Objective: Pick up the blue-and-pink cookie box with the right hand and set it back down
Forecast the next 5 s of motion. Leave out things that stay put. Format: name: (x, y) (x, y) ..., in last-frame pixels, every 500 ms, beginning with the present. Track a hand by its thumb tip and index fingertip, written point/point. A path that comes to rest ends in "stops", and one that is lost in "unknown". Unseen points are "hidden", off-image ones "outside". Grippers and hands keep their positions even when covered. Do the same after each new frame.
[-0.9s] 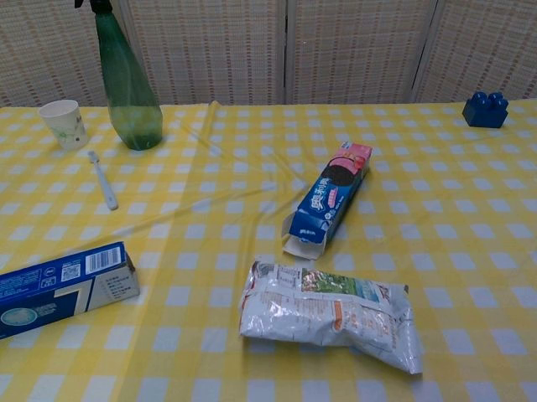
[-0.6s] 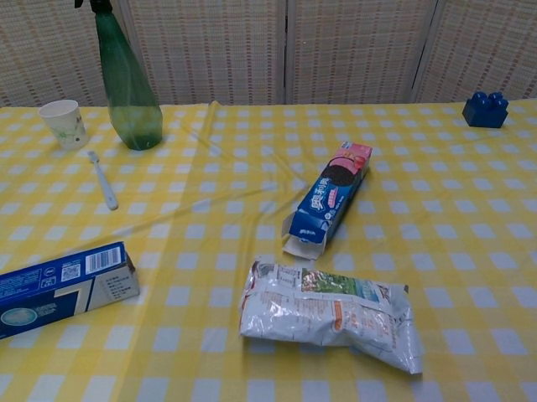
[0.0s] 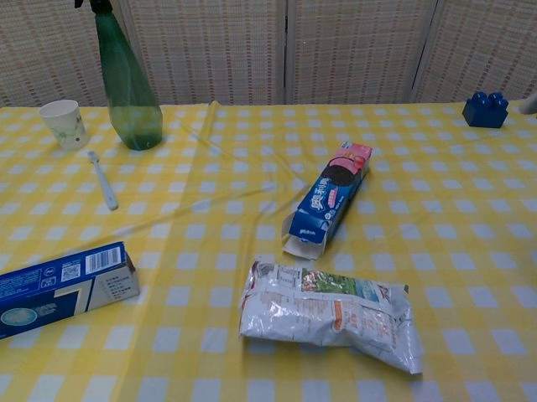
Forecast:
blue-and-pink cookie box: (331, 198) (331, 198) (331, 198) (329, 197) (316, 192) (313, 191) (313, 191) (329, 193) (343, 181) (348, 137) (360, 118)
five-fingered robot hand: (535, 201)/(519, 109) (445, 216)/(363, 131) (381, 215)/(314, 144) (345, 219)/(284, 157) (309, 211)/(258, 150) (333, 190)/(290, 139) (345, 187)/(314, 155) (368, 191)/(343, 164) (384, 180)/(360, 151) (392, 119)/(358, 94) (401, 78)/(353, 61)

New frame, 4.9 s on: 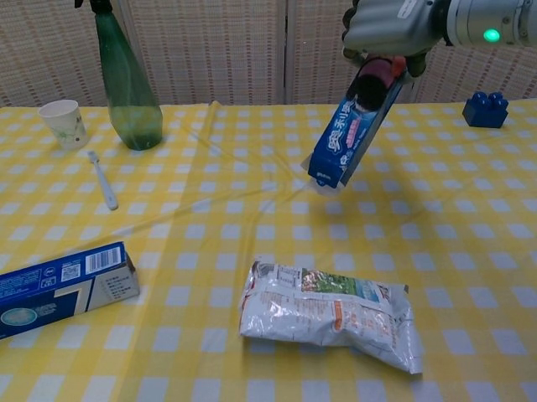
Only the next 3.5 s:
blue-and-pink cookie box: (359, 119) (363, 114) (368, 115) (370, 96) (366, 61) (329, 81) (314, 151) (331, 207)
small blue cookie packet: hidden hidden (357, 167) (357, 162) (357, 156) stops
five-fingered robot hand: (401, 80)/(353, 64) (401, 68)/(354, 52) (403, 65)/(358, 48) (407, 43)/(363, 27) (405, 13)/(361, 5) (373, 49)/(336, 22) (362, 133)/(332, 94) (403, 175)/(369, 119)

